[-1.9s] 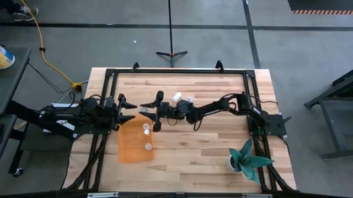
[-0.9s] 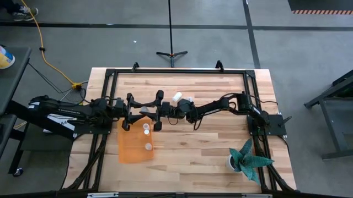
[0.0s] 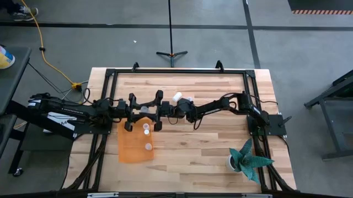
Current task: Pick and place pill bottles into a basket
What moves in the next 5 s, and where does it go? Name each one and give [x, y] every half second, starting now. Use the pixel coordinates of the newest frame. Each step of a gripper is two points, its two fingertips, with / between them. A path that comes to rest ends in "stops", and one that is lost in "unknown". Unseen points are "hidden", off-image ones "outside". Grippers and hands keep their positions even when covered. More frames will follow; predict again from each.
clear pill bottle with white cap: [145, 110] [144, 113] [141, 119] [139, 119] [134, 133] [135, 142] [139, 150] [142, 153] stops
robot's left gripper: [148, 107]/[148, 114] [148, 112]/[147, 119] [143, 117]/[142, 124] [140, 117]/[141, 123] [137, 131]/[135, 137] [138, 143]/[135, 150] [142, 149]/[139, 156] [145, 151]/[143, 158] [145, 150]/[142, 159] [145, 136]/[145, 145] [143, 130]/[143, 139]
robot's right gripper: [140, 113]/[140, 106] [144, 108]/[145, 101] [163, 99]/[167, 93] [168, 104]/[172, 98] [168, 104]/[172, 99] [168, 104]/[172, 99] [168, 104]/[171, 99] [168, 104]/[171, 99] [168, 104]/[171, 99] [171, 100]/[174, 95] [180, 97]/[184, 94]

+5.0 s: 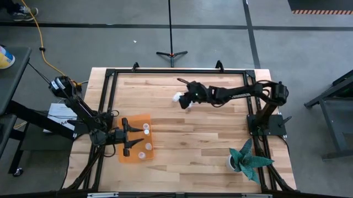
clear pill bottle: [190, 103] hidden hidden [191, 104] [192, 105] [184, 100] [175, 101] [171, 103] [172, 105] stops
robot's left gripper: [143, 130]/[143, 139] [143, 130]/[144, 140] [143, 132]/[144, 141] [143, 132]/[144, 141] [143, 132]/[144, 141] [143, 131]/[143, 141] [148, 123]/[148, 132] [164, 114]/[163, 124] [168, 106]/[168, 116] [174, 107]/[174, 117] [174, 108]/[174, 116]
robot's right gripper: [180, 97]/[184, 94] [186, 99]/[189, 97] [186, 98]/[193, 96] [186, 100]/[193, 98] [188, 100]/[192, 98] [182, 99]/[186, 97] [166, 97]/[168, 93] [166, 103]/[167, 98] [168, 107]/[168, 101] stops

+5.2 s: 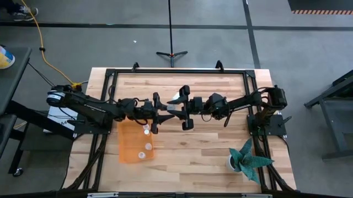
clear pill bottle: [171, 108] [164, 108] [150, 115] hidden hidden hidden [134, 128] [131, 130] [128, 133] [130, 140] [132, 145]
robot's left gripper: [174, 108]/[174, 115] [166, 107]/[167, 114] [149, 112]/[150, 119] [127, 122]/[129, 129] [125, 127]/[127, 133] [128, 129]/[129, 135] [130, 126]/[132, 132] [124, 133]/[129, 137] [123, 133]/[129, 136] [123, 133]/[130, 137] [128, 131]/[133, 135]
robot's right gripper: [168, 110]/[168, 104] [179, 99]/[180, 87] [181, 93]/[185, 83] [181, 93]/[185, 83] [182, 89]/[185, 80] [183, 89]/[186, 80] stops

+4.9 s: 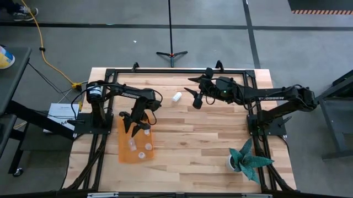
white pill bottle: [177, 97] [177, 97] [177, 97] [177, 97] [177, 97] [177, 97] hidden hidden hidden hidden [144, 133]
robot's left gripper: [125, 132]/[132, 137] [145, 109]/[148, 114] [160, 93]/[161, 99] [160, 94]/[162, 100] [159, 94]/[161, 100] [159, 94]/[161, 100] [155, 96]/[157, 102] [150, 101]/[152, 105] [144, 115]/[146, 120] [141, 117]/[143, 123] [140, 116]/[142, 122]
robot's right gripper: [184, 87]/[188, 79] [186, 85]/[189, 77] [183, 91]/[184, 83] [178, 95]/[177, 88] [180, 97]/[177, 91] [181, 98]/[178, 93] [180, 96]/[178, 93] [165, 109]/[163, 106] [155, 107]/[152, 105] [148, 119]/[146, 118] [143, 125]/[141, 126]

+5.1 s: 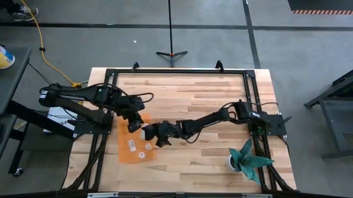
white pill bottle: [144, 133] [145, 138] [147, 134] [147, 135] [148, 138] [148, 141] stops
robot's left gripper: [140, 116]/[142, 122] [140, 116]/[142, 122] [140, 116]/[142, 121] [140, 116]/[143, 121] [140, 115]/[143, 120] [145, 103]/[147, 109] [154, 102]/[156, 109] [139, 106]/[139, 113] [140, 111]/[140, 118] stops
robot's right gripper: [145, 127]/[143, 128] [146, 131]/[144, 132] [149, 127]/[146, 128] [149, 127]/[145, 128] [146, 122]/[142, 123] [157, 115]/[156, 112] [202, 104]/[202, 103] [221, 104]/[221, 103] [228, 104]/[228, 104] [223, 105]/[223, 105] [222, 105]/[222, 105]

